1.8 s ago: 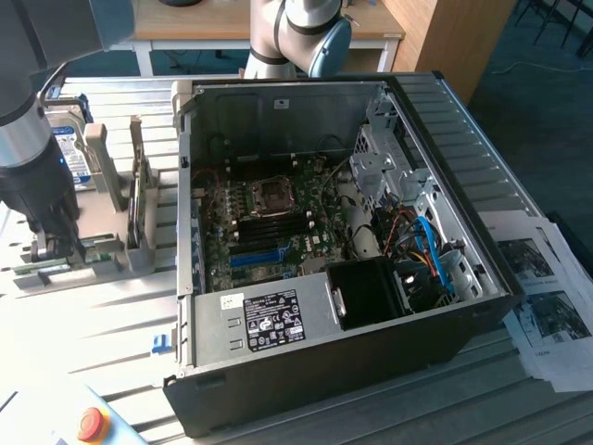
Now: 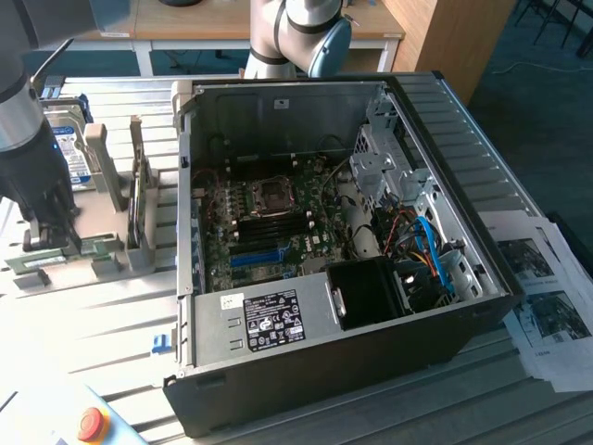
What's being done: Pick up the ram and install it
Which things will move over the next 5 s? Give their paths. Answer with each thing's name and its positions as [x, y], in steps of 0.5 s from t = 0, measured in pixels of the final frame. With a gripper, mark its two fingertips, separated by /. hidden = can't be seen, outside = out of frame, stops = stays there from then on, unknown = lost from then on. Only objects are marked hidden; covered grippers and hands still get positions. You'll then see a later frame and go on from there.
green RAM stick: [58, 257] [57, 255] [55, 252] [54, 250] [52, 248] [51, 246] [49, 243] [47, 239] [44, 236] [42, 232] [40, 228]
black robot gripper: [72, 254]/[73, 248] [71, 252]/[72, 246] [69, 250]/[70, 245] [68, 248]/[69, 243] [66, 246]/[67, 241] [65, 244]/[66, 238] [64, 241]/[65, 235] [62, 237]/[63, 231] [60, 233]/[61, 227] [58, 229]/[59, 224] [55, 225]/[56, 220]

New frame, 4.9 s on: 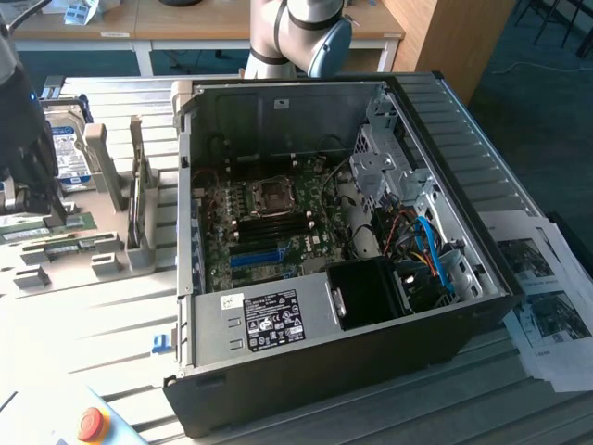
green RAM stick: [41, 229] [38, 224] [35, 219] [32, 214] [29, 209] [25, 203] [22, 197] [19, 192] [17, 188] [14, 184] [12, 181]
black robot gripper: [56, 226]/[57, 221] [53, 221]/[55, 215] [51, 216]/[52, 210] [48, 211]/[50, 206] [45, 206]/[47, 200] [42, 200]/[44, 195] [38, 195]/[40, 189] [35, 189]/[37, 184] [33, 185]/[35, 180] [31, 181]/[33, 176] [30, 178]/[31, 172]

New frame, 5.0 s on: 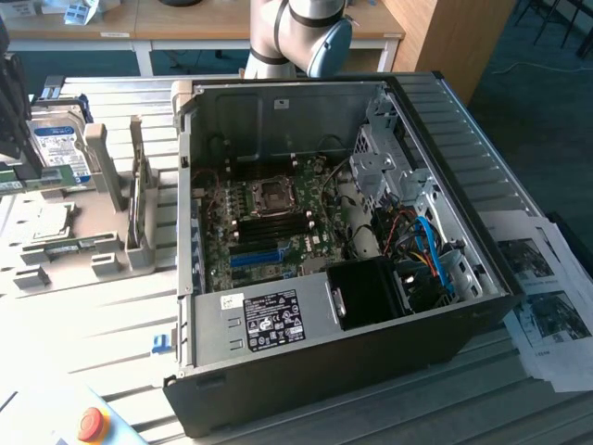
green RAM stick: [12, 181] [10, 176] [8, 171] [5, 166] [3, 160] [1, 155] [0, 152] stops
black robot gripper: [30, 178]/[31, 172] [27, 173]/[29, 167] [24, 168]/[26, 162] [21, 163]/[23, 157] [18, 157]/[19, 151] [15, 152]/[17, 146] [14, 149]/[16, 143] stops

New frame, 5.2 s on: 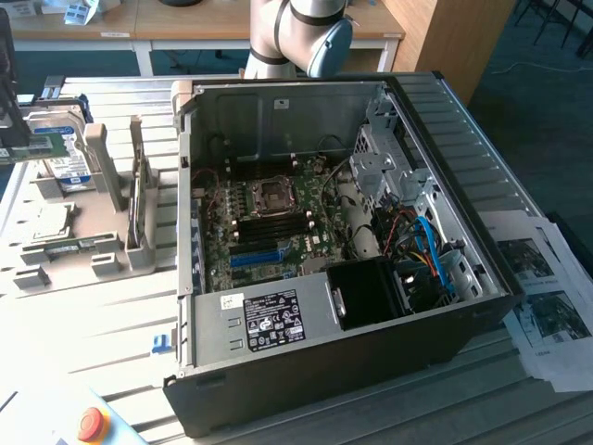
green RAM stick: [2, 149] [10, 149] [19, 148] [28, 148] [36, 147] [45, 147] [55, 146] [65, 145] [74, 144] [84, 143] [95, 143]
black robot gripper: [17, 146]/[19, 140] [26, 145]/[28, 140] [35, 144]/[37, 139] [44, 144]/[46, 139] [54, 143]/[56, 138] [64, 142]/[65, 138] [73, 142]/[75, 137] [83, 141]/[85, 136] [93, 140]/[95, 136] [104, 140]/[105, 135] [115, 139]/[116, 134]

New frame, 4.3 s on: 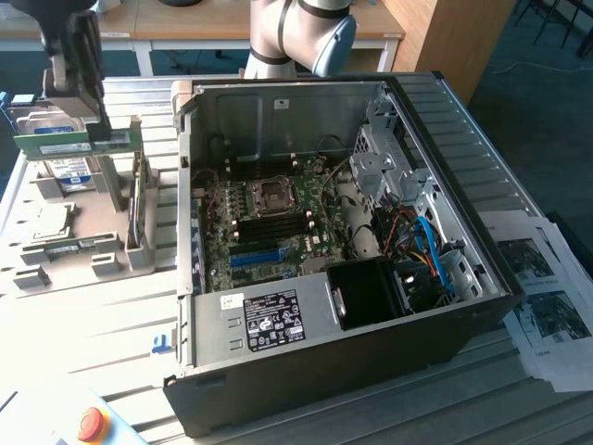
green RAM stick: [80, 144] [91, 143] [102, 142] [113, 142] [124, 141] [134, 140] [145, 139] [156, 138] [168, 137] [179, 136] [190, 136]
black robot gripper: [99, 140]/[101, 135] [110, 139]/[112, 135] [121, 139]/[122, 134] [132, 138]/[133, 133] [143, 137]/[144, 132] [154, 136]/[154, 132] [164, 135]/[165, 131] [175, 134]/[176, 130] [187, 134]/[188, 129] [198, 133]/[199, 129] [209, 132]/[210, 128]

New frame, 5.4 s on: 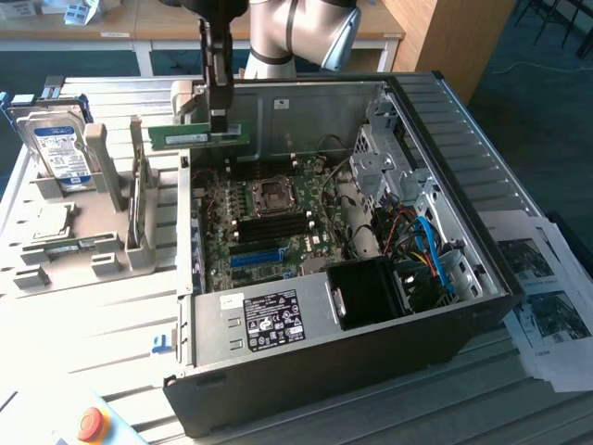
green RAM stick: [199, 135] [212, 134] [226, 133] [239, 133] [248, 132] [257, 131] [266, 131] [272, 131] stops
black robot gripper: [219, 132]/[219, 127] [232, 131]/[232, 126] [245, 130]/[245, 125] [258, 129]/[258, 124] [267, 128]/[267, 124] [277, 128]/[277, 123] [285, 127]/[285, 123] [292, 127]/[292, 122] stops

